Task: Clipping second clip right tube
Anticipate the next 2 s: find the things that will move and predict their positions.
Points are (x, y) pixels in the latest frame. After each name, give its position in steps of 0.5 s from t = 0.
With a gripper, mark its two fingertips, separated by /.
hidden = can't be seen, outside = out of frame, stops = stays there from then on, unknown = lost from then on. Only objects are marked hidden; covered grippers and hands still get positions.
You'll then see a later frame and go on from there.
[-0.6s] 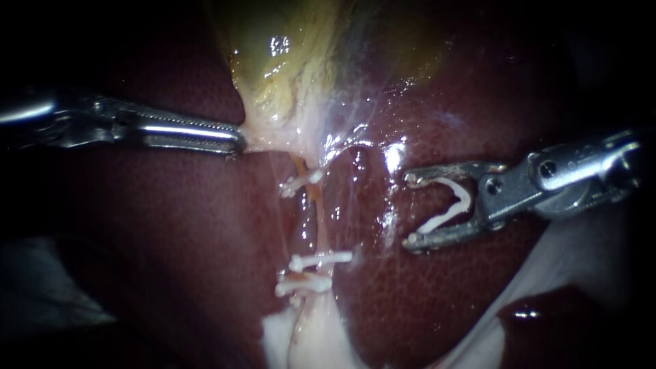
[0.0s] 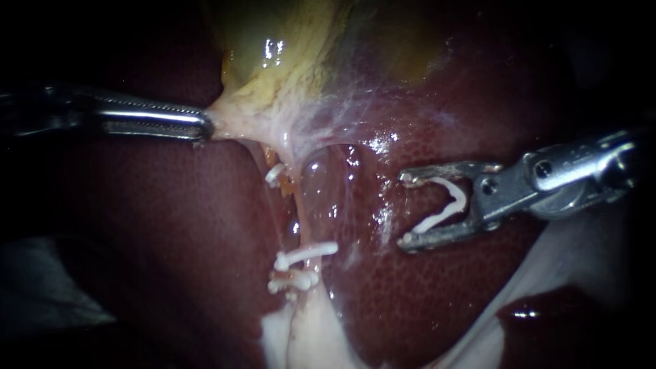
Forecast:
white surgical clip: (438, 205) (383, 219) (330, 234) (315, 241) (300, 248)
right gripper: (401, 178)/(399, 244) (348, 197)/(343, 254) (295, 222)/(288, 265) (279, 231)/(275, 271) (263, 240)/(262, 277)

